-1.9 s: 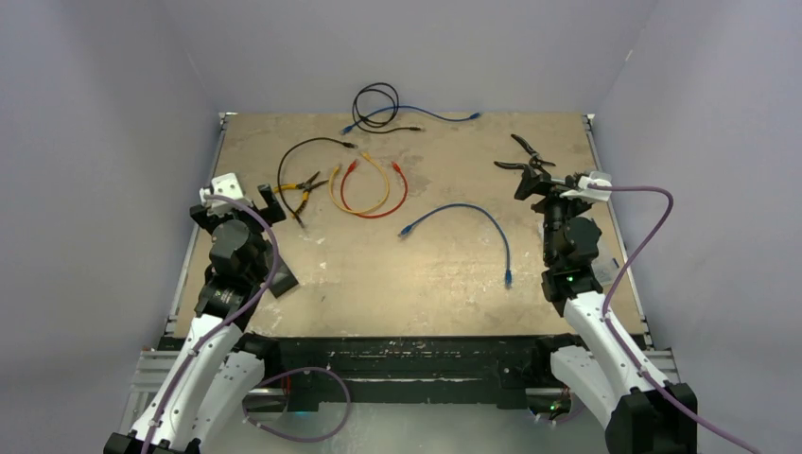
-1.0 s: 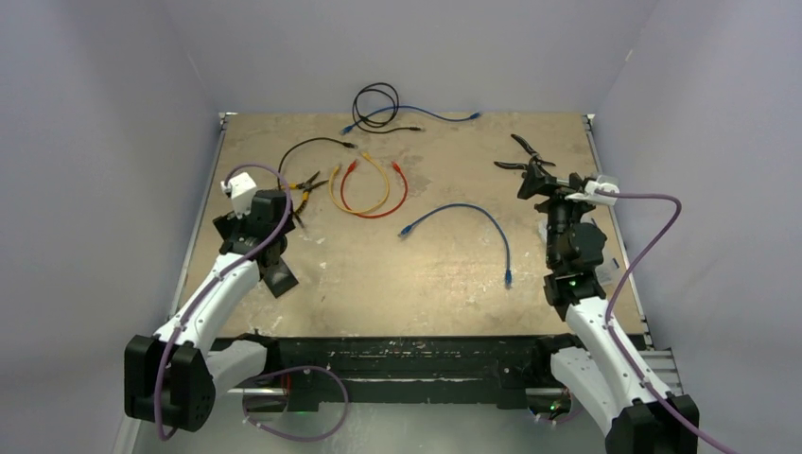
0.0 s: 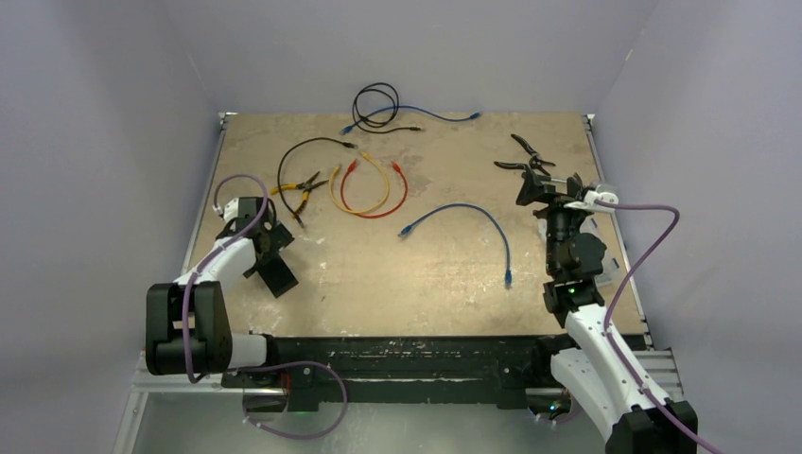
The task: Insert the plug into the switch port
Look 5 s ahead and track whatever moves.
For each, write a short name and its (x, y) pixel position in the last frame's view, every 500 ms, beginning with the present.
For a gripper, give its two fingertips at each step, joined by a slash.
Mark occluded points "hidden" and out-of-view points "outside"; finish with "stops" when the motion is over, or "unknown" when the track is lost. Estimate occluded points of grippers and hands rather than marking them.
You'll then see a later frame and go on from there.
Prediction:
black network switch: (276, 272) (278, 271) (302, 267) (329, 256) (343, 251) (354, 246) (370, 238) (352, 254) stops
robot's left gripper: (253, 267)/(283, 243) (262, 267)/(282, 249) (290, 259)/(314, 249) (324, 241)/(348, 244) (347, 237)/(367, 248) (350, 232)/(370, 244) (378, 215)/(397, 229) (348, 242)/(370, 253) (334, 232)/(363, 242) (354, 223)/(384, 232) (399, 225)/(418, 232)
robot's right gripper: (531, 168)/(569, 176) (530, 170)/(568, 177) (519, 170)/(558, 172) (499, 179)/(536, 173) (478, 191)/(510, 177) (475, 194)/(507, 179) (475, 194)/(507, 179) (472, 196)/(503, 180) stops

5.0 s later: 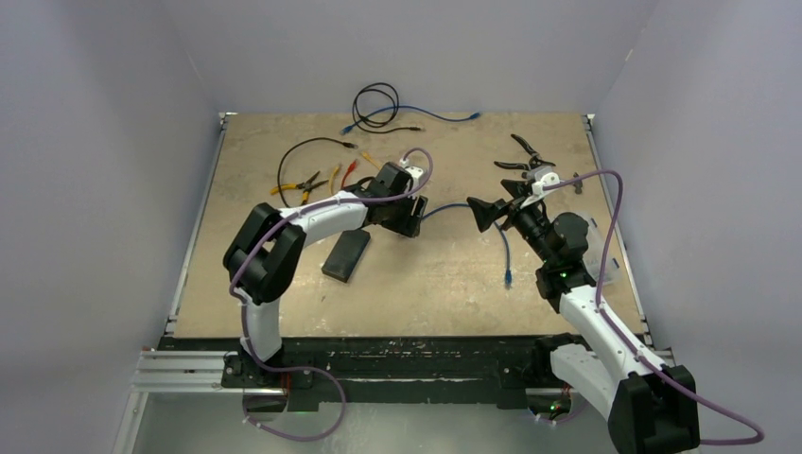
short blue ethernet cable: (467, 232) (467, 232) (466, 232) (468, 237) (457, 239) (457, 262) (452, 273) (452, 272) (449, 264) (442, 262) (442, 252)
robot's left gripper: (399, 225)/(418, 232) (405, 230)/(417, 235) (405, 232)/(410, 234) (403, 229)/(408, 231) (393, 229)/(396, 230) (391, 233)/(394, 234) (393, 235)/(396, 237) (393, 233)/(396, 235) (370, 174)/(389, 192) (354, 163)/(382, 196) (361, 187)/(381, 221)
robot's right gripper: (469, 196)/(501, 180) (469, 197)/(500, 180) (468, 196)/(500, 180) (465, 201)/(496, 177) (431, 216)/(452, 181) (404, 235)/(413, 207) (401, 235)/(404, 223) (399, 234)/(400, 233) (404, 208)/(405, 207) (408, 200)/(409, 199) (400, 186)/(400, 185)

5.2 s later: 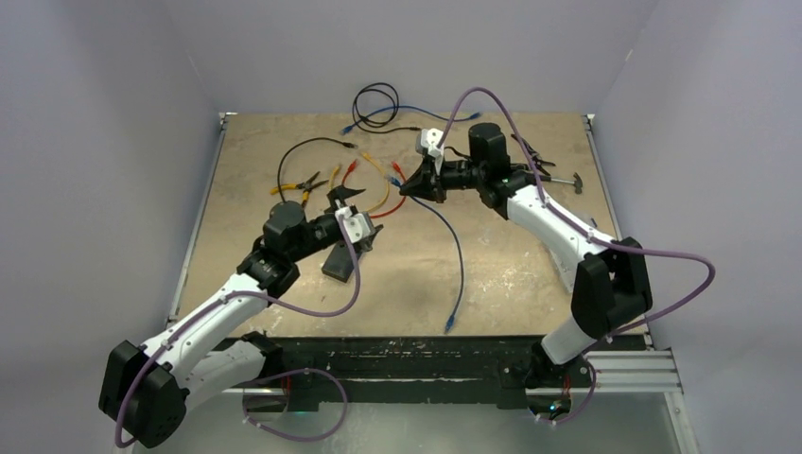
short blue ethernet cable: (442, 248) (450, 255) (458, 263) (464, 268) (462, 265) (463, 237) (467, 209) stops
robot's left gripper: (367, 190)/(382, 224) (373, 186)/(382, 215) (390, 198)/(392, 217) (397, 207)/(397, 220) (392, 218)/(391, 223) (386, 199)/(387, 205) (393, 210)/(395, 215) (400, 216)/(401, 221) (401, 217)/(402, 222) (403, 216)/(404, 221) (400, 211)/(403, 220)
robot's right gripper: (400, 190)/(400, 189) (405, 216)/(405, 215) (409, 223)/(408, 222) (408, 229)/(407, 228) (407, 227)/(407, 223) (410, 194)/(421, 158) (419, 199)/(437, 161) (413, 222)/(418, 193) (409, 220)/(410, 203) (407, 220)/(407, 211) (408, 216)/(408, 214)

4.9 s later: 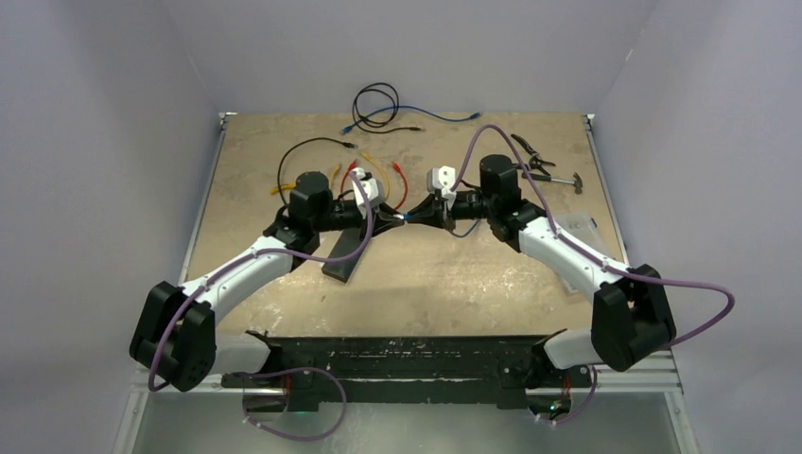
short blue ethernet cable: (466, 214) (464, 217) (454, 231) (446, 239) (442, 238) (441, 236) stops
robot's left gripper: (402, 215)/(403, 221) (367, 197)/(382, 209) (339, 211)/(357, 214) (337, 220)/(353, 220) (343, 230)/(357, 228) (344, 231)/(357, 230) stops
robot's right gripper: (407, 217)/(407, 215) (406, 221)/(406, 219) (390, 244)/(391, 242) (387, 253)/(387, 251) (382, 248)/(383, 247) (379, 245)/(380, 244) stops

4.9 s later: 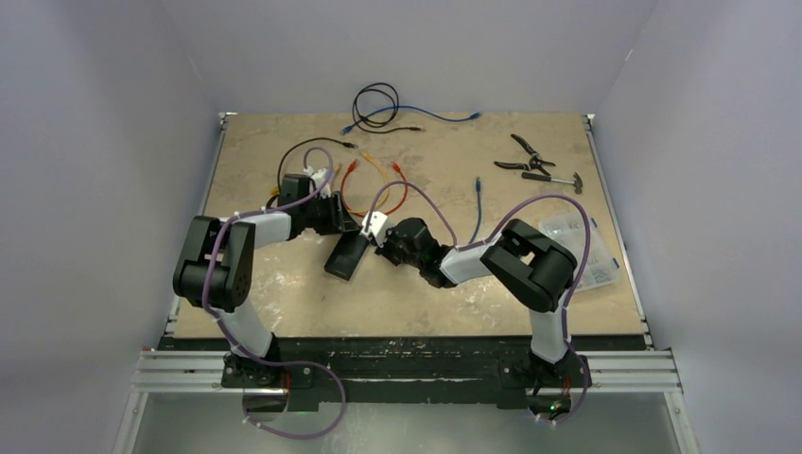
yellow ethernet cable: (360, 186) (360, 186) (360, 186) (360, 186) (360, 186) (360, 186) (360, 186) (366, 186) (373, 171) (396, 211) (401, 234)
robot's left gripper: (350, 231)/(359, 229) (351, 230)/(360, 229) (349, 227)/(359, 227) (336, 224)/(351, 222) (310, 195)/(334, 192) (311, 186)/(335, 178) (326, 194)/(338, 190) (338, 189)/(339, 189) (342, 164)/(344, 164) (365, 194)/(367, 194) (373, 222)/(375, 222)
robot's right gripper: (376, 244)/(376, 243) (374, 242)/(375, 241) (374, 240)/(375, 239) (370, 236)/(378, 223) (396, 221)/(426, 198) (412, 206)/(447, 188) (409, 211)/(444, 193) (408, 212)/(442, 193) (404, 201)/(439, 181) (420, 187)/(455, 174) (427, 204)/(456, 194)

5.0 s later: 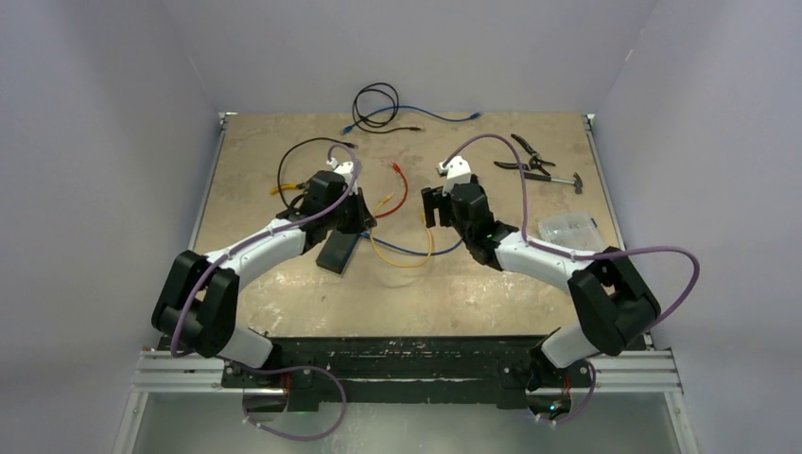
yellow ethernet cable: (401, 235) (401, 241) (402, 242) (404, 239) (406, 238) (410, 247) (418, 271) (415, 284) (395, 287) (391, 288) (385, 283)
robot's left gripper: (373, 222)/(375, 222) (372, 227)/(374, 227) (372, 228)/(374, 228) (373, 228)/(375, 228) (377, 226)/(379, 226) (371, 225)/(379, 228) (347, 212)/(365, 216) (326, 223)/(344, 222) (326, 227)/(341, 223) (331, 222)/(347, 218) (334, 221)/(348, 217)
robot's right gripper: (427, 204)/(456, 195) (423, 210)/(444, 203) (424, 223)/(435, 219) (425, 221)/(426, 221) (421, 201)/(421, 201) (414, 200)/(414, 199) (395, 222)/(396, 222) (394, 233)/(394, 233) (382, 243)/(383, 242) (378, 248)/(378, 248) (377, 242)/(377, 241)

